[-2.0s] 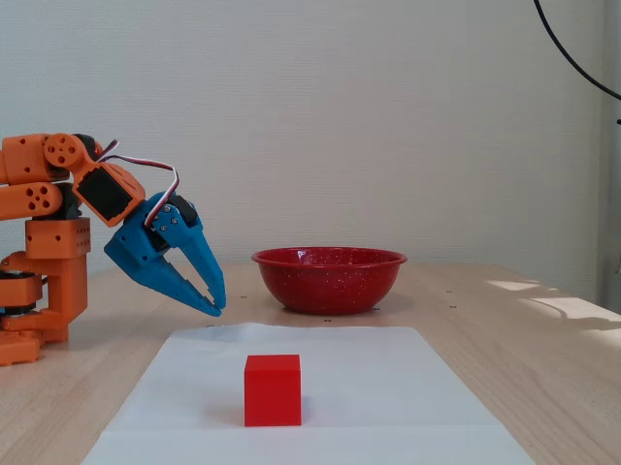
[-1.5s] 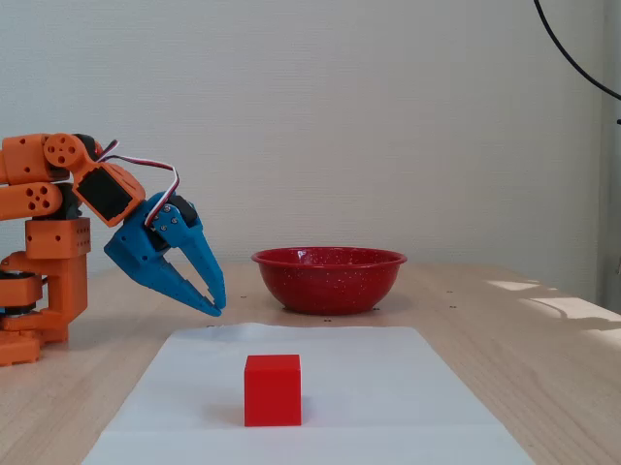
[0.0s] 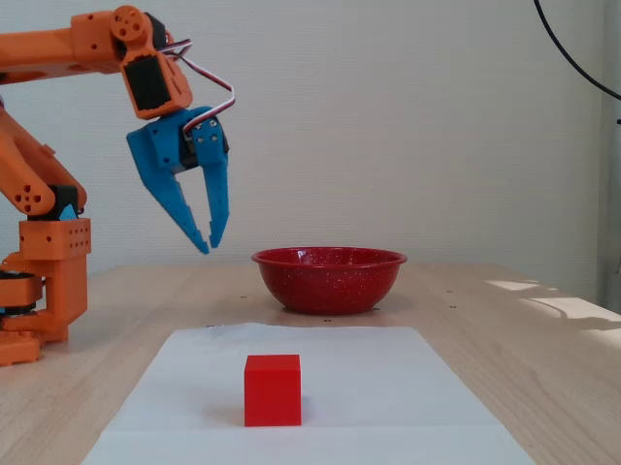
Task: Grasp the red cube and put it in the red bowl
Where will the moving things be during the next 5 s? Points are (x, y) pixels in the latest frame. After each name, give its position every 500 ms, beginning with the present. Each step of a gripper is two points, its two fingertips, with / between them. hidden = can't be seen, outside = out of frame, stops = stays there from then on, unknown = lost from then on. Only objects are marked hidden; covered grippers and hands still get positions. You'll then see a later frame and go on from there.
blue gripper: (207, 253)/(214, 246) (221, 242)/(230, 237) (232, 255)/(257, 254) (226, 287)/(292, 288) (222, 339)/(366, 309) (213, 381)/(383, 343) (226, 405)/(396, 364) (237, 412)/(403, 370) (239, 412)/(405, 371) (235, 414)/(398, 378) (230, 413)/(382, 387)

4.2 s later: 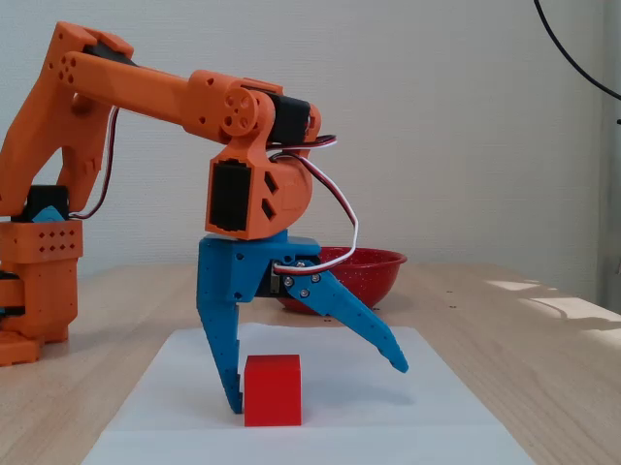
red cube: (273, 390) (273, 390) (272, 385) (270, 375) (268, 366) (299, 302) (337, 224) (351, 174) (338, 195) (340, 233) hidden
blue gripper: (239, 413)/(406, 371) (232, 415)/(393, 382) (230, 409)/(370, 387) (233, 398)/(339, 388) (235, 387)/(308, 388) (272, 323)/(329, 320) (317, 246)/(364, 235) (336, 195)/(373, 180) (326, 212)/(356, 197) (321, 252)/(351, 237) (309, 226)/(333, 214)

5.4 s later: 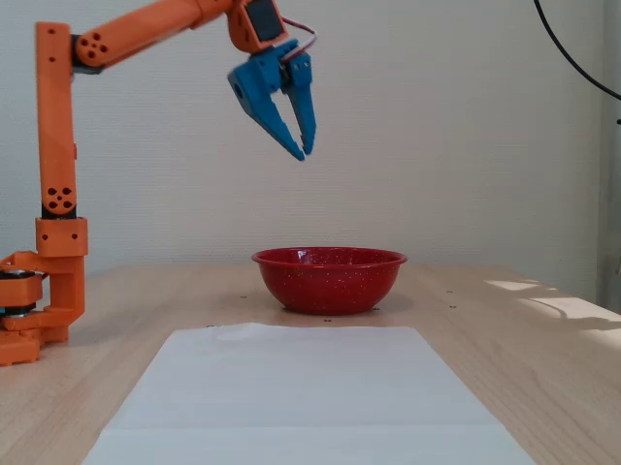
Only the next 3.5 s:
blue gripper: (302, 160)/(309, 153) (264, 161)/(270, 153) (266, 220)/(269, 211) (269, 239)/(271, 230) (264, 259)/(265, 250) (247, 280)/(249, 272) (230, 301)/(234, 294) (219, 314)/(224, 307)

